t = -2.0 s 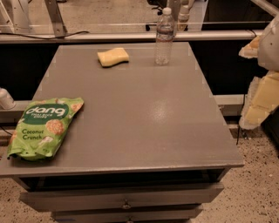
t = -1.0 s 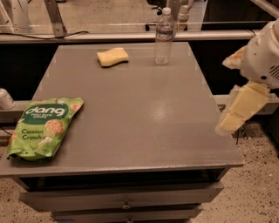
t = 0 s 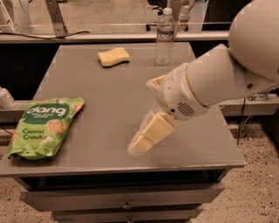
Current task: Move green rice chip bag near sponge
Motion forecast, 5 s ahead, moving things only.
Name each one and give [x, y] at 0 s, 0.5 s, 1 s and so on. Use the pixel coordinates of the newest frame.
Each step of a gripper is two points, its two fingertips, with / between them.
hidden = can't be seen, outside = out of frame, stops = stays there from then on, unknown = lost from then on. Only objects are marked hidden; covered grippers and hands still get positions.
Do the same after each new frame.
green rice chip bag: [44, 128] [44, 128] [44, 128] [44, 128] [44, 128] [44, 127] [44, 125] [50, 118] [58, 116] [71, 113] [94, 105]
robot gripper with yellow fingers: [133, 152]/[148, 84] [101, 158]/[122, 89] [92, 160]/[113, 90] [66, 166]/[91, 99] [42, 168]/[73, 106] [34, 159]/[63, 110] [26, 150]/[52, 114] [41, 133]/[54, 115] [53, 126]/[61, 114] [67, 121]/[74, 111] [94, 110]/[100, 101]

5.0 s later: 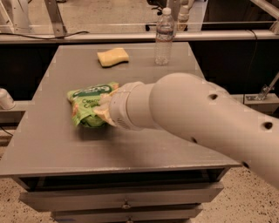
green rice chip bag: [94, 105] [111, 97] [117, 96] [129, 91] [142, 86] [142, 81] [139, 78] [138, 74] [138, 73] [138, 74] [136, 76]
robot gripper with yellow fingers: [94, 110]/[100, 101] [111, 100]/[116, 92] [116, 98]/[122, 90] [129, 93]/[134, 86] [143, 88]/[147, 81] [139, 84]/[145, 76] [133, 82]/[139, 73] [132, 78]/[138, 70] [132, 77]/[138, 69] [127, 81]/[142, 64] [114, 95]/[154, 53]

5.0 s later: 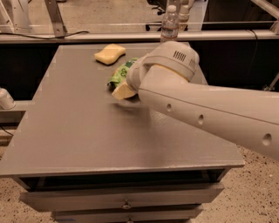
green rice chip bag: [136, 76] [136, 76] [136, 76] [136, 76] [136, 76] [136, 76] [136, 76] [134, 75] [129, 74] [125, 74] [124, 74]
robot gripper with yellow fingers: [114, 95]/[154, 53] [114, 92]/[158, 49] [109, 93]/[157, 54] [104, 97]/[154, 63] [102, 99]/[154, 72] [110, 103]/[161, 77] [116, 105]/[165, 79] [112, 102]/[159, 78] [104, 97]/[151, 73] [100, 93]/[146, 70] [105, 92]/[151, 69]

